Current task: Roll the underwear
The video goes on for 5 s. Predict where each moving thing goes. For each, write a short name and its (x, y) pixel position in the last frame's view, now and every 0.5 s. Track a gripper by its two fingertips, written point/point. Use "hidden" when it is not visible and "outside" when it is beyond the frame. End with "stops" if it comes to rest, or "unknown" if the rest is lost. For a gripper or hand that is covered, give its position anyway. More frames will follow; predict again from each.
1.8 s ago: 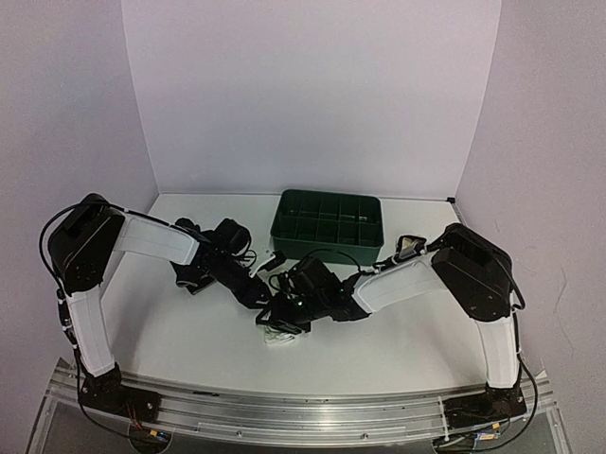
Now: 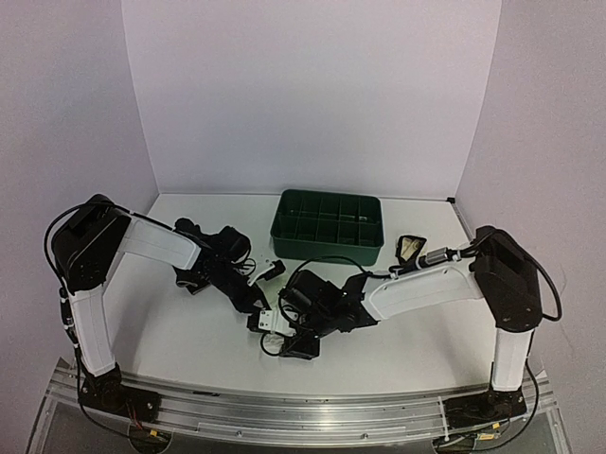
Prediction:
pale yellow underwear: (280, 310) (280, 310) (280, 311) (279, 317) (279, 322) (279, 323) (285, 322) (292, 320) (286, 320) stops
robot's left gripper: (268, 311)/(269, 312) (268, 310)/(269, 312) (267, 301)/(275, 310) (247, 310)/(243, 334) (269, 334)/(255, 362) (265, 346)/(265, 348) (268, 347)/(267, 349) (271, 347)/(271, 348) (275, 343)/(275, 344) stops
robot's right gripper: (282, 354)/(283, 332) (285, 348)/(285, 338) (285, 342)/(285, 342) (274, 354)/(274, 354) (270, 357)/(270, 357) (270, 355)/(273, 355) (285, 324)/(291, 325) (312, 325)/(319, 325) (275, 358)/(284, 338) (274, 356)/(279, 336) (280, 345)/(282, 337)

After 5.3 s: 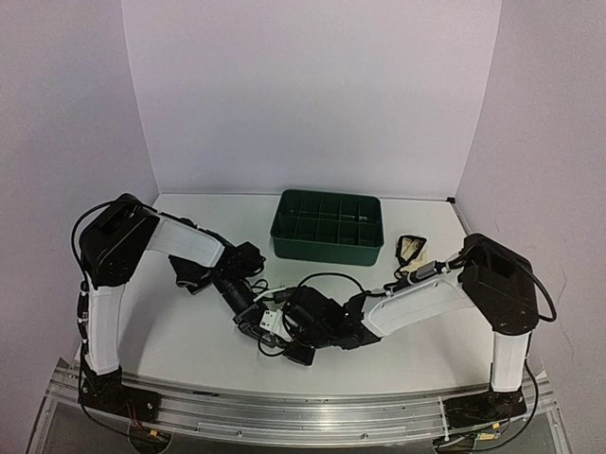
robot's left gripper: (274, 339)/(274, 345) (246, 328)/(239, 345) (271, 329)/(261, 350) (270, 345)/(268, 348) (273, 344)/(272, 346) (271, 350)/(270, 351) (276, 355)/(276, 356) (281, 349)/(281, 350) (282, 350)/(283, 351) (280, 339)/(282, 348) (265, 321)/(261, 337)
robot's right gripper: (281, 344)/(281, 343) (275, 355)/(276, 355) (276, 353)/(276, 353) (276, 352)/(277, 352) (276, 345)/(284, 344) (303, 332)/(315, 331) (311, 326)/(322, 326) (305, 360)/(311, 343) (293, 357)/(295, 344) (291, 348)/(292, 347) (289, 346)/(290, 345)

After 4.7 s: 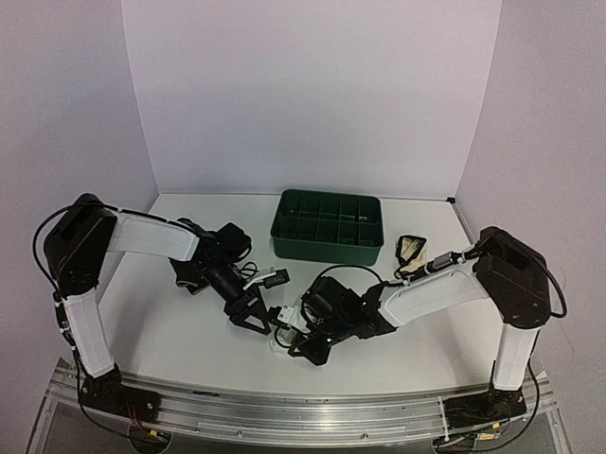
robot's left gripper: (269, 320)/(270, 333) (276, 328)/(268, 349) (286, 331)/(280, 345) (284, 337)/(283, 338) (283, 339)/(282, 341) (288, 343)/(287, 345) (291, 352)/(290, 354) (289, 351)/(289, 353) stops
robot's right gripper: (292, 351)/(292, 350) (290, 345)/(290, 345) (291, 343)/(291, 343) (295, 326)/(307, 326) (321, 315)/(335, 317) (317, 308)/(317, 308) (315, 300)/(315, 300) (304, 297)/(319, 300) (325, 268)/(340, 268) (299, 354)/(302, 334) (297, 351)/(297, 345)

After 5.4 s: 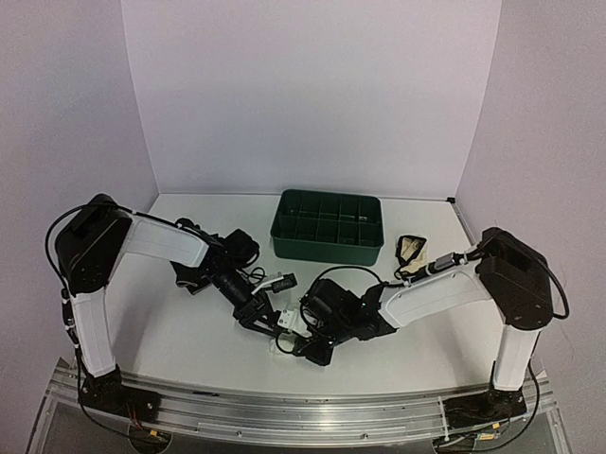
robot's left gripper: (277, 325)/(278, 335) (279, 326)/(272, 346) (291, 331)/(284, 345) (290, 334)/(289, 336) (289, 333)/(288, 336) (288, 333)/(287, 336) (294, 335)/(293, 337) (297, 346)/(296, 348) (291, 345)/(291, 347) stops
robot's right gripper: (295, 351)/(295, 349) (295, 345)/(296, 344) (295, 344)/(296, 344) (293, 342)/(301, 340) (325, 304)/(341, 304) (311, 309)/(326, 312) (314, 307)/(314, 307) (310, 306)/(311, 306) (307, 298)/(322, 302) (316, 319)/(329, 307) (308, 354)/(310, 332)

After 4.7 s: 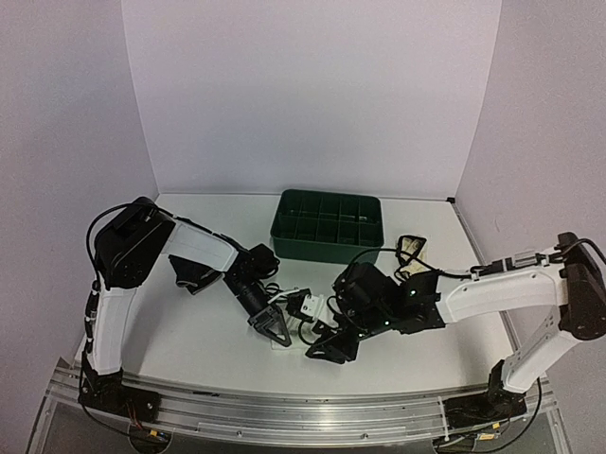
robot's left gripper: (288, 343)/(288, 344) (289, 343)/(289, 343) (281, 331)/(282, 335) (259, 310)/(253, 330) (284, 325)/(274, 346) (284, 333)/(283, 336) (281, 342)/(280, 344) (279, 343)/(279, 344) (280, 344)/(280, 345) (266, 309)/(264, 320) (268, 331)/(255, 355)
robot's right gripper: (308, 352)/(315, 331) (301, 347)/(303, 329) (299, 346)/(299, 344) (295, 347)/(296, 346) (295, 346)/(296, 346) (295, 343)/(299, 342) (321, 328)/(333, 318) (294, 343)/(299, 321) (291, 347)/(292, 338) (292, 353)/(292, 350) (286, 350)/(287, 349)

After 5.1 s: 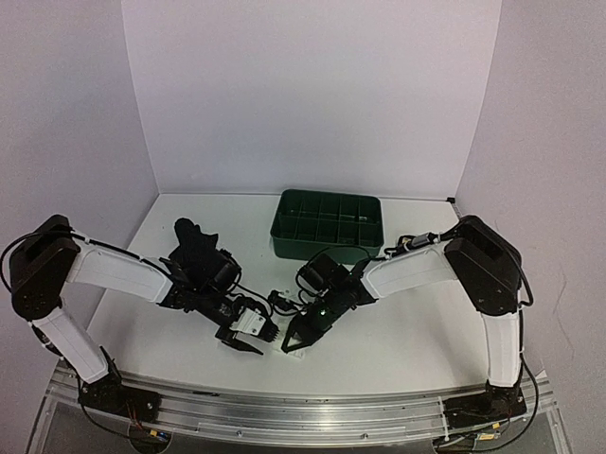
pale yellow underwear: (290, 332) (291, 333) (291, 339) (288, 340) (285, 339) (285, 337) (290, 328) (317, 306) (346, 263) (371, 224) (365, 236)
robot's left gripper: (275, 328)/(262, 352) (280, 338)/(278, 341) (280, 343)/(279, 346) (277, 346)/(276, 348) (276, 350)/(276, 351) (273, 343)/(272, 348) (256, 312)/(251, 327) (258, 299)/(256, 315) (257, 296)/(255, 313) (249, 296)/(249, 313) (247, 295)/(246, 311)
robot's right gripper: (286, 350)/(287, 349) (286, 349)/(288, 348) (307, 339)/(319, 329) (303, 358)/(308, 335) (283, 357)/(285, 335) (281, 348)/(283, 343) (288, 338)/(290, 335) (316, 310)/(319, 309) (358, 211)/(363, 211) (370, 217)/(374, 217) (364, 239)/(368, 238)

